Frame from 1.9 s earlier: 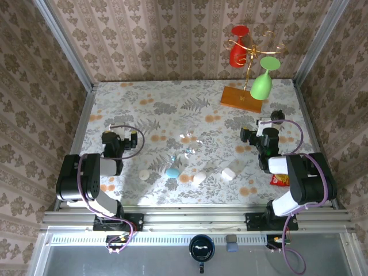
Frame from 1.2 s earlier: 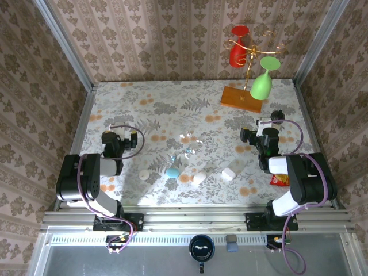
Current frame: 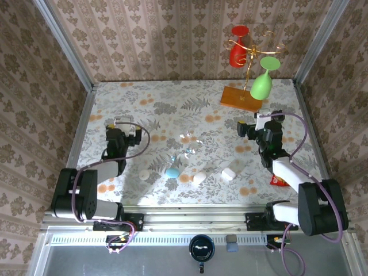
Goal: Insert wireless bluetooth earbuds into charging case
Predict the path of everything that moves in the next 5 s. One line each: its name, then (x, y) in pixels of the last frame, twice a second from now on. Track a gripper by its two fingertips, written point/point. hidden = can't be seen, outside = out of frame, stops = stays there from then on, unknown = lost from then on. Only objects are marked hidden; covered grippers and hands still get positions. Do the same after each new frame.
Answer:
light blue charging case: (173, 172) (173, 172) (173, 172) (173, 172) (173, 172) (176, 163) (181, 147) (183, 140) (183, 138) stops
robot's left gripper: (116, 125)/(136, 126) (123, 126)/(144, 129) (119, 136)/(141, 137) (119, 137)/(141, 138) (120, 139)/(141, 140) (121, 138)/(143, 139) (141, 124)/(160, 135) (169, 129)/(178, 147) (176, 130)/(180, 147) (180, 132)/(181, 144) (180, 133)/(182, 144)
robot's right gripper: (241, 121)/(262, 118) (194, 151)/(205, 133) (178, 181)/(181, 162) (173, 181)/(174, 168) (174, 179)/(175, 170) (176, 177)/(176, 170) (182, 154)/(183, 147) (186, 143)/(186, 136) stops

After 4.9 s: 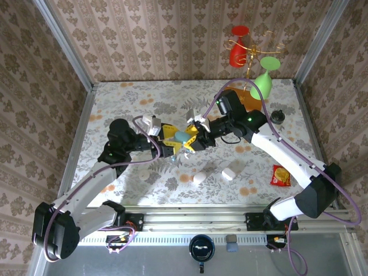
light blue charging case: (182, 137) (182, 137) (182, 138) (182, 140) (183, 140) (183, 135) (178, 127) (166, 118) (160, 114) stops
robot's left gripper: (180, 132)/(181, 144) (181, 135)/(182, 146) (182, 139)/(182, 145) (181, 141)/(181, 147) (181, 140)/(182, 147) (181, 136)/(183, 143) (177, 129)/(180, 135) (164, 120)/(168, 126) (159, 117)/(163, 122) stops
robot's right gripper: (185, 145)/(184, 137) (184, 145)/(183, 137) (184, 146)/(183, 138) (185, 147)/(184, 131) (187, 135)/(190, 120) (193, 126)/(200, 112) (201, 119)/(212, 111) (194, 134)/(206, 132) (179, 146)/(189, 146) (179, 145)/(190, 144) (181, 148)/(190, 147)

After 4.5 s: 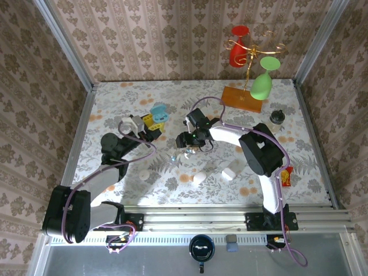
light blue charging case: (159, 114) (159, 115) (159, 115) (159, 116) (159, 117) (158, 117) (159, 117) (149, 115) (145, 115) stops
light blue earbud: (190, 151) (188, 154) (186, 157) (185, 160) hidden hidden (193, 158) (193, 158) hidden hidden hidden
white earbud: (186, 155) (184, 157) (182, 158) (179, 159) stops
white earbud: (193, 152) (192, 154) (192, 157) (191, 160) (193, 161) (194, 161) (200, 160) stops
robot's left gripper: (159, 116)/(163, 121) (159, 117)/(163, 122) (159, 117)/(163, 122) (158, 119)/(162, 124) (158, 119)/(162, 125) (157, 120)/(162, 125) (158, 120)/(162, 125) (147, 119)/(152, 123) (144, 117)/(149, 121) stops
robot's right gripper: (179, 145)/(190, 144) (181, 148)/(190, 147) (179, 155)/(187, 154) (178, 152)/(186, 150) (182, 160)/(187, 158) (186, 158)/(189, 156) (202, 150)/(205, 148) (188, 155)/(196, 151) (191, 156)/(196, 153) (193, 153)/(197, 151) (207, 150)/(211, 148)

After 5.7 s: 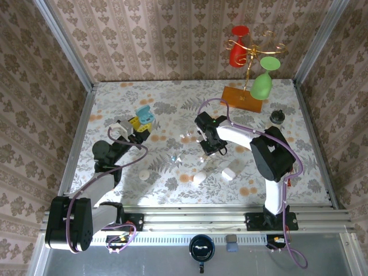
robot's right gripper: (209, 151)/(215, 148) (209, 149)/(212, 148) (205, 155)/(208, 153) (205, 159)/(211, 157) (204, 160)/(210, 158) (206, 160)/(211, 159) (204, 151)/(208, 150) (204, 151)/(208, 151) (203, 154)/(210, 153) (199, 162)/(203, 161) (201, 161)/(207, 159)

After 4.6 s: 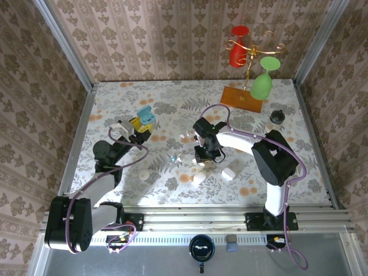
light blue earbud: hidden hidden (205, 161) (205, 161) (205, 161) (206, 158) (209, 159) (212, 160) (213, 160) stops
robot's right gripper: (199, 161)/(203, 160) (203, 160)/(208, 159) (200, 156)/(206, 155) (202, 156)/(208, 155) (204, 157)/(207, 156) (205, 153)/(208, 153) (209, 157)/(213, 156) (205, 157)/(214, 154) (206, 157)/(212, 155) (208, 158)/(214, 156) (210, 161)/(213, 160)

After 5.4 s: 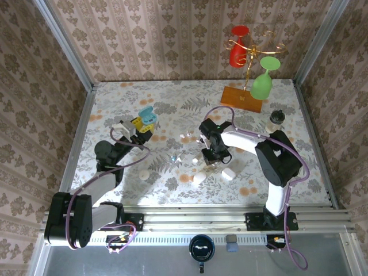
light blue charging case: (148, 116) (148, 116) (148, 116) (149, 116) (149, 116) (149, 116) (149, 116) (153, 117) (163, 122) (174, 127) (184, 132)
robot's left gripper: (147, 118)/(152, 123) (147, 118)/(152, 123) (147, 118)/(152, 123) (148, 118)/(153, 123) (148, 119)/(153, 123) (149, 119)/(154, 123) (149, 119)/(154, 123) (152, 120)/(157, 124) (169, 125)/(172, 130) (181, 132)/(183, 137) (183, 134)/(185, 140)
robot's right gripper: (209, 163)/(212, 162) (207, 161)/(208, 160) (202, 159)/(210, 157) (212, 155)/(220, 156) (210, 158)/(216, 160) (211, 161)/(214, 162) (210, 161)/(213, 161) (215, 154)/(217, 154) (218, 146)/(220, 146) (201, 133)/(203, 132) (190, 132)/(191, 130)

